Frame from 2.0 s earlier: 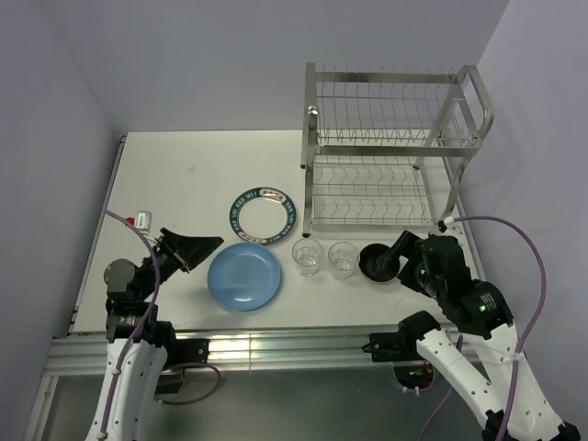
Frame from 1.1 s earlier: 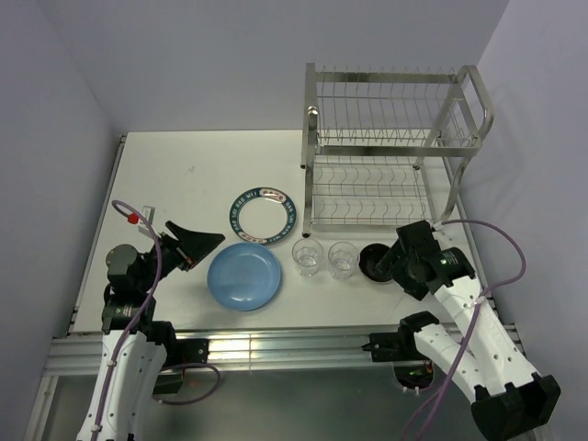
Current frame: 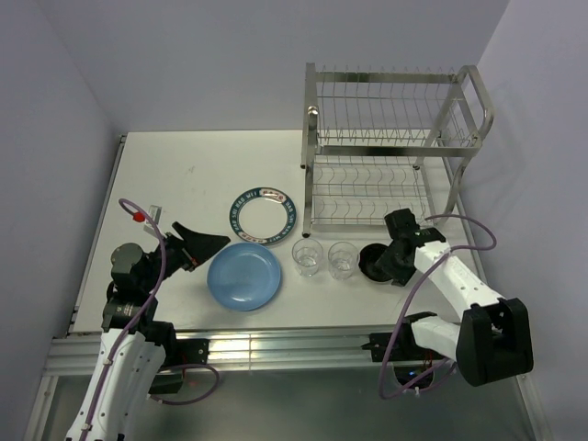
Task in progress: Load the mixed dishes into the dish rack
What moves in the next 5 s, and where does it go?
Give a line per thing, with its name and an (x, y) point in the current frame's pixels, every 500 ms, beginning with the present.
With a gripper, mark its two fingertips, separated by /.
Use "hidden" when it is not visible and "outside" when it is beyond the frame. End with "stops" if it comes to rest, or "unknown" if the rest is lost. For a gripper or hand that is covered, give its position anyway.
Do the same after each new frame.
black and tan bowl: (379, 263) (377, 262) (388, 246) (386, 232) (384, 212) (388, 201) (390, 184) (390, 174) (388, 170) stops
robot's left gripper: (218, 245)/(228, 237) (219, 245)/(229, 238) (220, 244)/(230, 237) (220, 244)/(231, 238) (220, 246)/(232, 239) (222, 246)/(234, 241) (223, 247)/(236, 242) (224, 248)/(236, 244) (225, 251)/(238, 248) (227, 255)/(240, 253) (228, 255)/(240, 253)
robot's right gripper: (381, 273)/(393, 282) (392, 276)/(394, 278) (409, 256)/(411, 257) (406, 239)/(408, 241) (403, 221)/(405, 222) (405, 208)/(407, 209) (411, 194)/(413, 195) (406, 180)/(408, 181) (396, 173)/(398, 173) (398, 168)/(400, 167) (402, 161)/(403, 161)

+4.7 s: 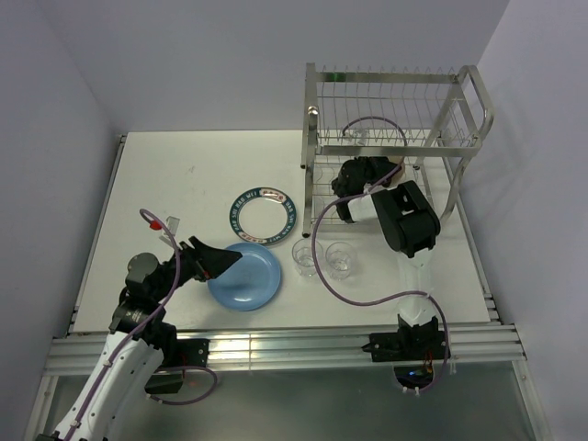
robot's left gripper: (228, 256)/(240, 253) (228, 256)/(240, 253) (229, 256)/(241, 253) (228, 257)/(241, 253) (228, 259)/(241, 254) (227, 261)/(242, 254) (227, 259)/(243, 250) (228, 250)/(245, 239) (238, 257)/(259, 248) (240, 249)/(260, 241) (248, 249)/(269, 242)
robot's right gripper: (400, 165)/(401, 165) (403, 160)/(404, 160) (401, 158)/(402, 157) (393, 165)/(399, 162) (386, 177)/(400, 170) (375, 196)/(389, 187) (382, 204)/(398, 197) (355, 217)/(373, 208) (306, 219)/(330, 208) (268, 167)/(314, 163) (306, 139)/(351, 141)

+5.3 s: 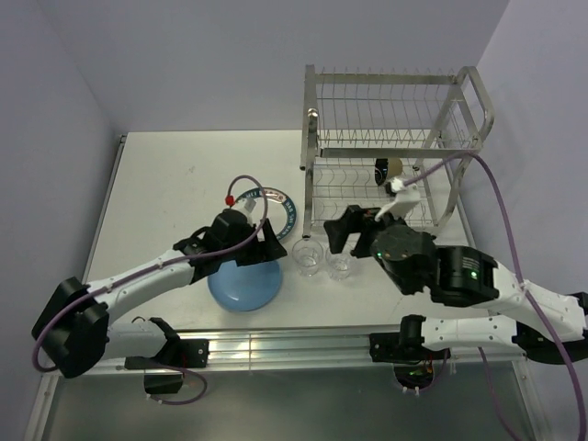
clear drinking glass: (308, 256) (308, 256) (303, 256) (299, 256) (298, 255) (298, 255) (294, 245) (289, 231) stops
robot's left gripper: (262, 256)/(285, 252) (277, 249)/(300, 246) (289, 254)/(294, 253) (282, 246)/(284, 246) (299, 234)/(300, 234) (300, 243)/(299, 243) (293, 230)/(293, 230) (290, 219)/(289, 220) (292, 224)/(291, 224) stops
robot's right gripper: (326, 220)/(360, 218) (352, 241)/(380, 242) (363, 241)/(390, 244) (353, 245)/(382, 246) (343, 257)/(361, 248) (343, 270)/(347, 251) (317, 271)/(319, 248) (315, 262)/(316, 236) (297, 246)/(307, 223) (313, 236)/(320, 213) (297, 241)/(304, 219)

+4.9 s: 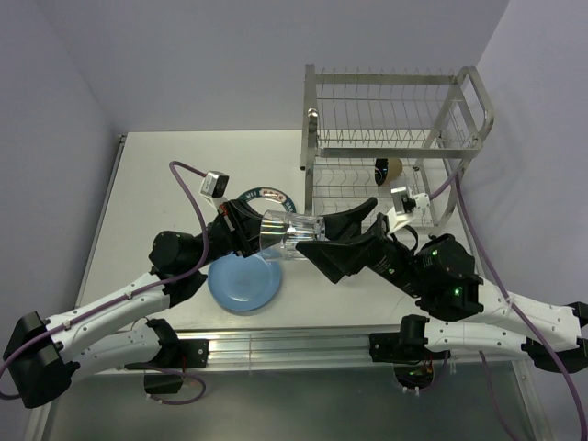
clear drinking glass: (291, 235) (291, 235) (346, 169) hidden (424, 94) (423, 96) stops
clear drinking glass: hidden hidden (341, 260) (341, 260) (341, 260) (341, 260) (341, 260) (341, 260) (341, 260) (326, 267) (323, 246)
robot's left gripper: (294, 227)/(293, 227) (299, 226)/(289, 230) (257, 206)/(267, 200) (274, 228)/(298, 223) (280, 242)/(304, 239) (291, 255)/(315, 255) (297, 253)/(322, 253) (303, 255)/(328, 254) (315, 254)/(333, 253) (315, 264)/(317, 264) (315, 235)/(316, 236)
robot's right gripper: (298, 240)/(306, 218) (295, 239)/(304, 220) (340, 169)/(366, 160) (409, 44)/(452, 48) (402, 79)/(435, 80) (415, 89)/(446, 97) (408, 90)/(443, 99) (410, 87)/(447, 96) (389, 112)/(434, 118) (386, 173)/(427, 179) (360, 221)/(381, 216)

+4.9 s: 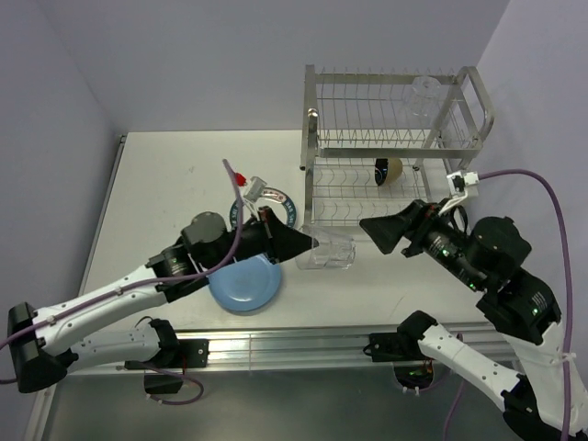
clear drinking glass: (324, 248) (315, 230) (303, 222) (309, 219) (313, 214) (313, 208) hidden hidden (388, 103) (381, 104) (379, 104)
robot's left gripper: (316, 240)/(317, 240) (316, 218)/(315, 219) (308, 208)/(307, 209) (311, 208)/(310, 209) (317, 205)/(317, 206) (319, 193)/(316, 200) (226, 179)/(251, 167) (227, 199)/(253, 188) (224, 206)/(249, 194) (219, 202)/(241, 188) (217, 208)/(237, 196)
robot's right gripper: (360, 218)/(385, 216) (343, 231)/(350, 218) (359, 242)/(354, 218) (342, 226)/(334, 206) (335, 220)/(329, 203) (326, 200)/(329, 187) (343, 88)/(374, 86) (356, 79)/(388, 78) (374, 86)/(404, 87) (369, 93)/(398, 94) (364, 92)/(401, 94)

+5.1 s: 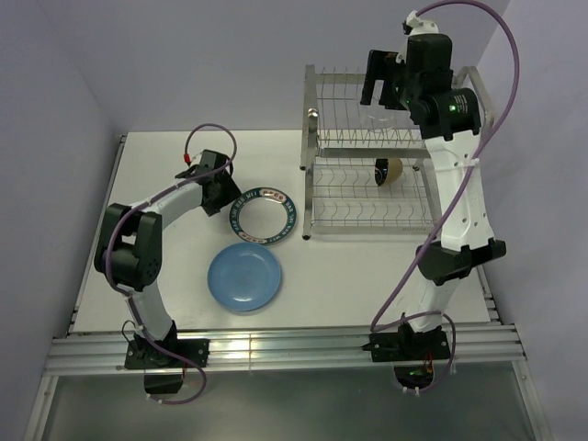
white plate with green lettered rim: (263, 216) (263, 216) (268, 210) (249, 216) (224, 218) (206, 166) (207, 145) (222, 149) (248, 106) (327, 53) (324, 51)
robot's left gripper: (219, 210)/(237, 198) (226, 221)/(241, 211) (238, 217)/(239, 216) (225, 216)/(226, 216) (194, 221)/(195, 221) (169, 180)/(169, 179) (160, 157)/(161, 157) (178, 168)/(178, 167) (160, 167)/(178, 150) (174, 210)/(195, 190) (179, 220)/(199, 202)
robot's right gripper: (366, 91)/(403, 93) (398, 90)/(440, 95) (401, 117)/(442, 122) (358, 152)/(396, 150) (281, 187)/(317, 177) (238, 202)/(267, 193) (228, 186)/(253, 178) (241, 161)/(242, 161) (264, 122)/(268, 121) (334, 75)/(339, 77) (336, 82)/(341, 83)

